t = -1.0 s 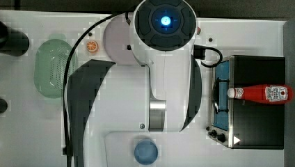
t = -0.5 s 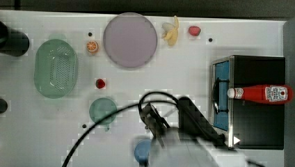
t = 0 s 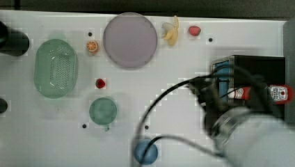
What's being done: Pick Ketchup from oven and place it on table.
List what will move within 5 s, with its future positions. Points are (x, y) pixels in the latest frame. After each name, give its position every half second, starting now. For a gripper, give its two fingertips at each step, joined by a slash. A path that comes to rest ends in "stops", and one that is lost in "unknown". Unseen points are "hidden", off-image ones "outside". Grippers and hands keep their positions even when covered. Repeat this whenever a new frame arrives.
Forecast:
red ketchup bottle: (262, 94) (262, 94) (262, 94) (262, 94) (263, 96) (265, 93) (267, 93) (255, 80) (224, 49) hidden (148, 97)
gripper: (213, 122)/(197, 89) (239, 125)/(233, 97) (272, 117)/(269, 89) (272, 110)/(270, 85) (263, 108)/(263, 86) (267, 103)/(268, 85) (271, 103)/(271, 86) (266, 94)/(262, 74) (207, 68)/(195, 49) (155, 81)/(141, 67) (152, 94)/(143, 80)

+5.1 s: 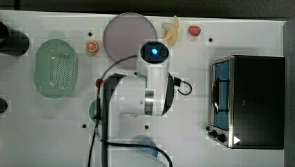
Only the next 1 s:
red ketchup bottle: (148, 97) hidden (159, 101)
gripper: (155, 102)/(147, 89) (165, 103)/(157, 90) (163, 102)/(153, 85)

